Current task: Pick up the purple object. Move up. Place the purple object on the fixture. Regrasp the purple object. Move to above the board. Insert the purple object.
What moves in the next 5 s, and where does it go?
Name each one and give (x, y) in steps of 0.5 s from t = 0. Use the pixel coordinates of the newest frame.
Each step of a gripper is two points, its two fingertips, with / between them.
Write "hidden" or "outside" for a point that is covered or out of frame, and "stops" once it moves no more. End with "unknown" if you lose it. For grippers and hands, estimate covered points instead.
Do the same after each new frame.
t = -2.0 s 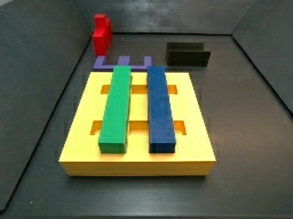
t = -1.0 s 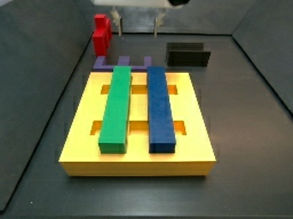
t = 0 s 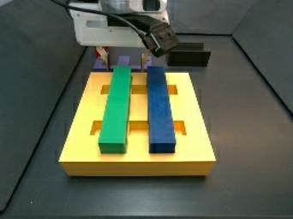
purple three-pronged block: (122, 68) (122, 68) (122, 68) (121, 68) (120, 68) (120, 66) (119, 66) (118, 54) (126, 44) (138, 34) (154, 28)
robot gripper: (108, 70)/(142, 72) (106, 74)/(140, 75) (104, 78)/(137, 78) (107, 80)/(132, 80) (112, 80)/(125, 80) (112, 77)/(125, 77) (111, 77)/(125, 77) (109, 65)/(123, 66) (117, 54)/(132, 55) (129, 40)/(146, 42) (145, 30)/(162, 32)

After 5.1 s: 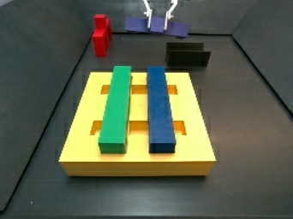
purple three-pronged block: (157, 27) (170, 28) (181, 36) (187, 45) stops
robot gripper: (149, 28)/(165, 30) (162, 28)/(178, 28) (173, 36)/(189, 36) (179, 44)/(197, 44) (179, 40)/(204, 40) (179, 37)/(210, 37) (179, 34)/(213, 34) (178, 34)/(212, 34) (177, 34)/(210, 34) (175, 37)/(207, 36) (176, 41)/(206, 41)

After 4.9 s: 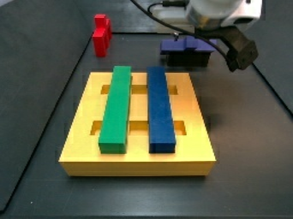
purple three-pronged block: (189, 47) (189, 47) (189, 47) (188, 45) (186, 44) (185, 43) (186, 42) (195, 1) hidden hidden hidden
robot gripper: (176, 41)/(206, 40) (178, 42)/(207, 42) (176, 41)/(205, 41) (179, 40)/(201, 40) (183, 39)/(197, 39) (182, 37)/(196, 37) (183, 37)/(197, 37) outside outside outside outside

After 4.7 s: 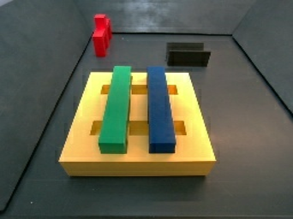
purple three-pronged block: hidden hidden (143, 0) (143, 34) (142, 71) (139, 84) (137, 88) (134, 91) (137, 90) (136, 95) (136, 105)
robot gripper: outside outside outside (126, 31)/(163, 32) (126, 63)/(159, 62) (125, 77)/(155, 77) (122, 82)/(152, 81) (119, 85)/(149, 85) (122, 84)/(153, 84) (122, 89)/(151, 89) (123, 100)/(151, 100)

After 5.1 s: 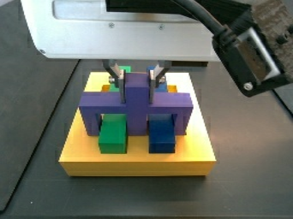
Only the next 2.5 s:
purple three-pronged block: (136, 107) (138, 108) (141, 107) (139, 108) (138, 111) (140, 119)
robot gripper: (123, 102)/(151, 102) (125, 103)/(152, 103) (127, 101)/(155, 101) (126, 103)/(153, 103) (125, 107)/(152, 107) (127, 114)/(153, 114)

